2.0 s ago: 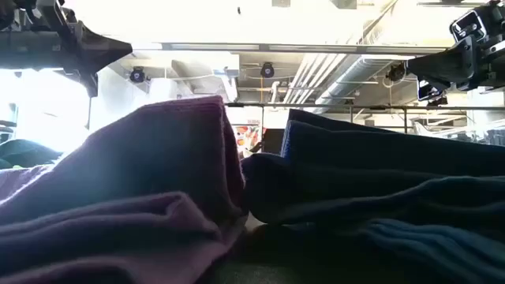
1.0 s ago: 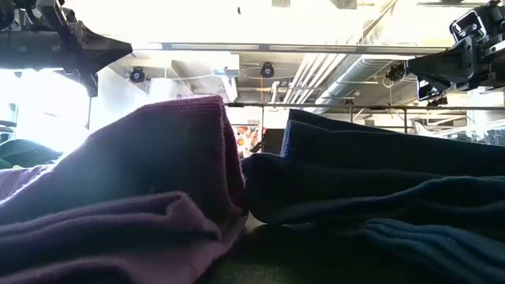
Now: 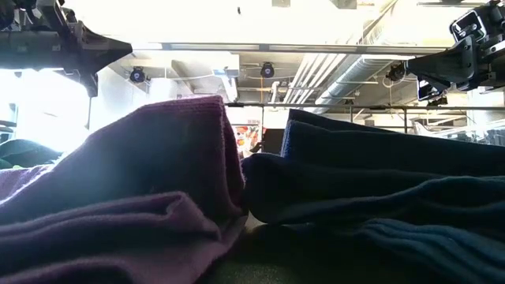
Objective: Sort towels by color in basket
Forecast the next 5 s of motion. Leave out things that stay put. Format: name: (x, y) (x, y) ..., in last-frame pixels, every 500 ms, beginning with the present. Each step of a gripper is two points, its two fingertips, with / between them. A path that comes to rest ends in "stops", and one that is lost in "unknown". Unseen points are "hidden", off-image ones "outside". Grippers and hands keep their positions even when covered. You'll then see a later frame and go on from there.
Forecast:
right gripper: (406, 66)/(406, 62) (406, 66)/(406, 62) (406, 66)/(406, 62) (407, 25)/(409, 22) (373, 15)/(376, 9) (329, 16)/(334, 5) (319, 49)/(324, 38) (333, 102)/(334, 94) (346, 150)/(350, 147) (348, 181)/(359, 182) (348, 193)/(359, 196)

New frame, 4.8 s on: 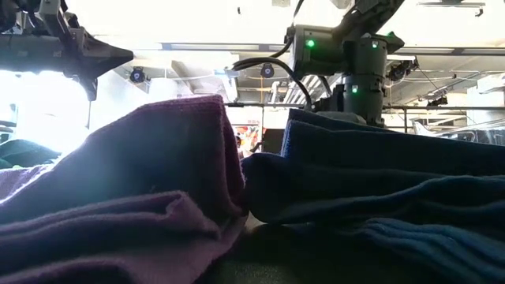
gray towel: hidden hidden hidden (396, 55) (426, 42) (461, 52) hidden hidden hidden hidden hidden
right gripper: (347, 192)/(361, 196) (350, 194)/(355, 196) (363, 150)/(368, 150) (369, 57)/(373, 55) (408, 12)/(413, 9) (463, 33)/(467, 31) (483, 74)/(491, 73) (484, 113)/(496, 113) (485, 152)/(501, 153) (487, 157)/(503, 157) (489, 140)/(503, 138)

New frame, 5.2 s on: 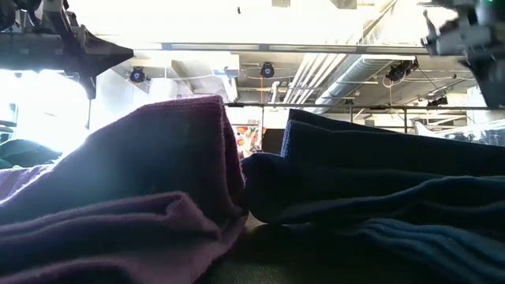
right gripper: (491, 106)/(503, 103) (405, 54)/(396, 41) (339, 33)/(339, 10) (307, 41)/(308, 18) (275, 61)/(272, 45) (282, 90)/(276, 80) (319, 121)/(315, 118) (340, 145)/(344, 145) (359, 166)/(368, 168) (370, 180)/(382, 181) (376, 185)/(384, 186)

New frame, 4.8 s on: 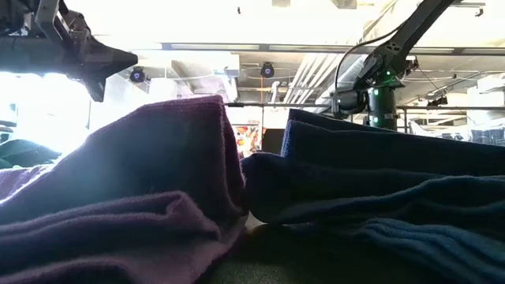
gray towel: hidden hidden hidden hidden (371, 77) (407, 76) (458, 77) hidden hidden hidden hidden
right gripper: (374, 185)/(385, 186) (379, 185)/(383, 185) (371, 158)/(375, 158) (367, 125)/(371, 125) (370, 80)/(373, 78) (399, 53)/(402, 50) (466, 59)/(469, 56) outside outside outside outside

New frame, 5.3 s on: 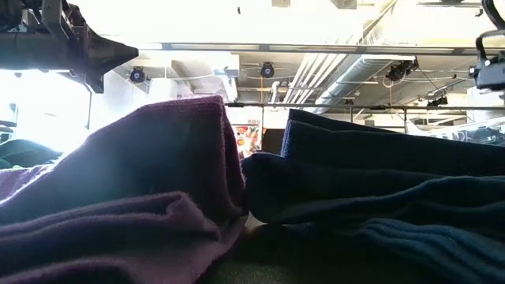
right gripper: outside (485, 84)/(469, 77) (390, 38)/(381, 24) (352, 23)/(347, 6) outside outside outside outside (319, 11)/(347, 2) (342, 60)/(423, 0) (393, 157)/(467, 158)

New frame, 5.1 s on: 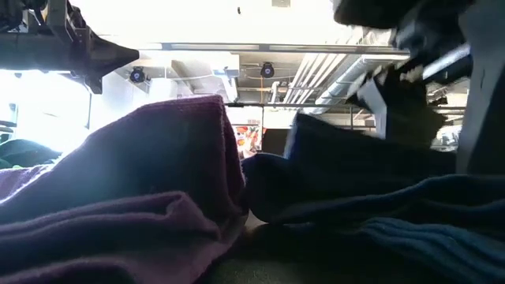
blue towel: (391, 192) (386, 196) (379, 197) (368, 191) (379, 110) hidden hidden (418, 34) (464, 83) hidden hidden
right gripper: (404, 177)/(473, 197) (401, 189)/(432, 203) (395, 187)/(411, 196) (382, 179)/(394, 187) (372, 97)/(379, 104) outside outside outside (475, 71)/(481, 75) outside outside

